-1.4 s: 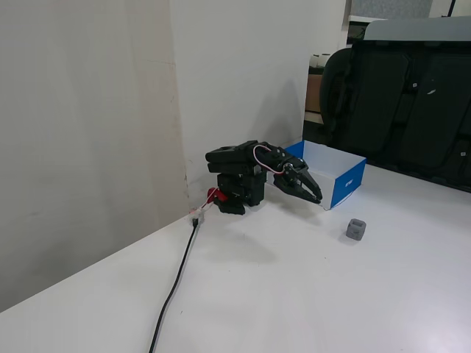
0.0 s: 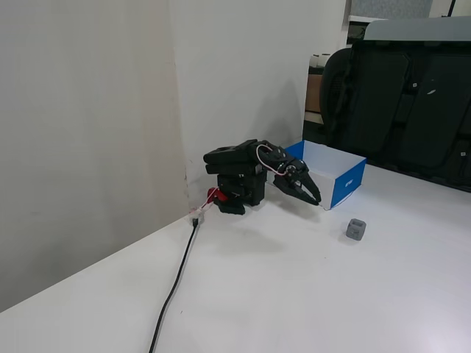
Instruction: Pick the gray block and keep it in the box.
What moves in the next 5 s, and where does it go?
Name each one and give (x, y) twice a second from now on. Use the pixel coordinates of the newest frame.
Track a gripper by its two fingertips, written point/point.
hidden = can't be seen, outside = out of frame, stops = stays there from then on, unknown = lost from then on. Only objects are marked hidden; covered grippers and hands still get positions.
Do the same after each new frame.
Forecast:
gray block: (356, 229) (356, 229) (356, 229) (357, 229) (358, 229) (354, 194) (339, 136) hidden hidden hidden hidden
black robot gripper: (318, 205)/(321, 201) (325, 207)/(335, 204) (333, 209)/(354, 205) (344, 222)/(372, 220) (350, 231)/(368, 232) (345, 197)/(364, 196) (333, 142)/(348, 134) (324, 156)/(340, 148) (328, 156)/(339, 149) (337, 154)/(340, 150) (325, 179)/(328, 175)

